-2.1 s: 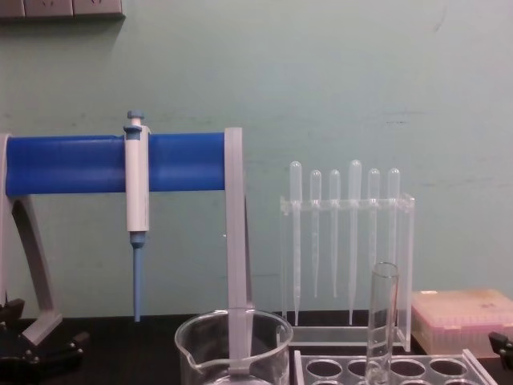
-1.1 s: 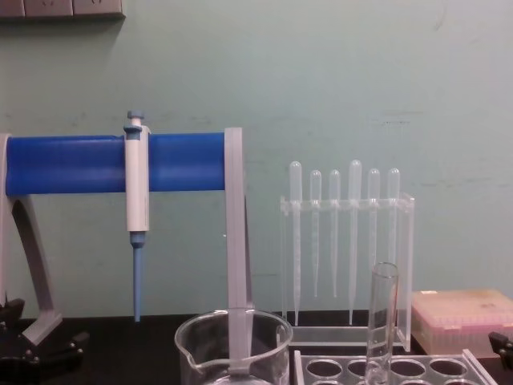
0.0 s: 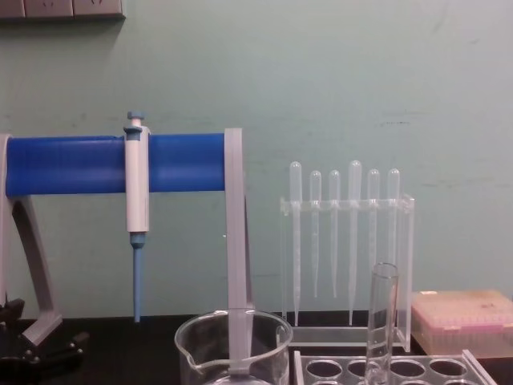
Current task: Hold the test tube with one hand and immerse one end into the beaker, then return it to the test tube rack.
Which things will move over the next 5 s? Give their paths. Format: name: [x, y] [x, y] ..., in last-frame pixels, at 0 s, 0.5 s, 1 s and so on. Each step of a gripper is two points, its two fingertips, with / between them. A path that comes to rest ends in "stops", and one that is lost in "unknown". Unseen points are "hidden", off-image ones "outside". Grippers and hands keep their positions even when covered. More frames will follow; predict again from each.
glass test tube: [378, 369] [378, 369] [378, 369] [378, 369] [378, 369] [378, 369] [380, 358] [382, 347] [387, 279] [393, 210] [396, 168]
robot's right gripper: outside [478, 359]/[506, 290] [398, 350]/[428, 288] [356, 354]/[388, 291] [347, 359]/[380, 298] [351, 348]/[375, 304] [363, 332]/[371, 316] [368, 317]/[375, 303] [370, 222]/[377, 213] [382, 149]/[389, 143] [385, 126]/[391, 120]

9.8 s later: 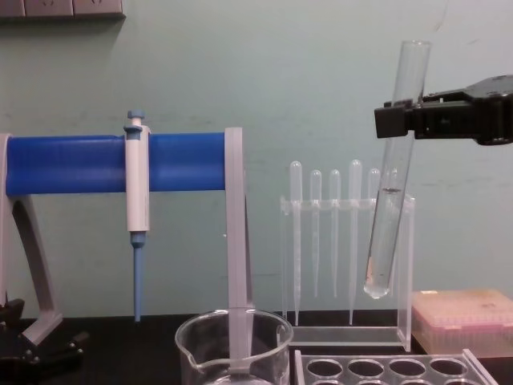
glass test tube: [396, 170] [396, 170] [396, 170] [396, 170] [393, 165] [354, 170] [292, 184] [251, 241] [243, 297] [244, 325] [248, 339]
robot's right gripper: [385, 127]/[391, 121] [385, 127]/[391, 121] [385, 127]/[391, 121] [385, 127]/[391, 121] [385, 127]/[391, 121] [347, 89]/[354, 84] [269, 119]/[277, 114] [240, 188]/[249, 180] [226, 262]/[236, 252] [231, 281]/[241, 270] [235, 298]/[245, 288]

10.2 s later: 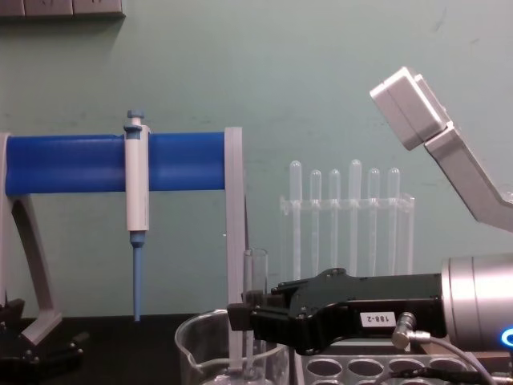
glass test tube: [255, 356] [255, 356] [255, 356] [255, 356] [255, 356] [255, 356] [255, 356] [255, 356] [255, 356] [254, 348] [252, 339]

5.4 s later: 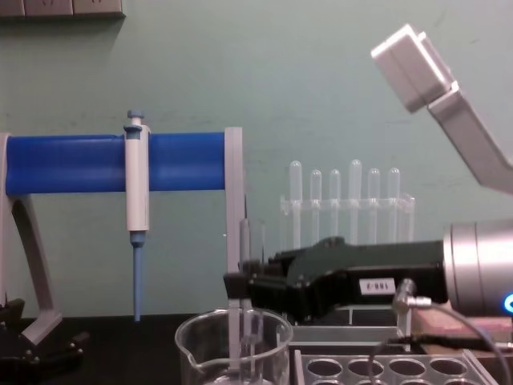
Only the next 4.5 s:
glass test tube: [251, 331] [249, 231] [301, 170] [375, 216] [392, 254] [394, 274] [390, 291] [388, 315] [387, 336] [385, 344]
robot's right gripper: [234, 289]/[245, 278] [232, 195]/[242, 186] [277, 108]/[287, 102] [370, 172]/[379, 164] [380, 212]/[388, 204] [382, 229]/[391, 221] [378, 249]/[387, 240] [374, 275]/[383, 266] [374, 296]/[383, 286] [371, 306]/[380, 296]

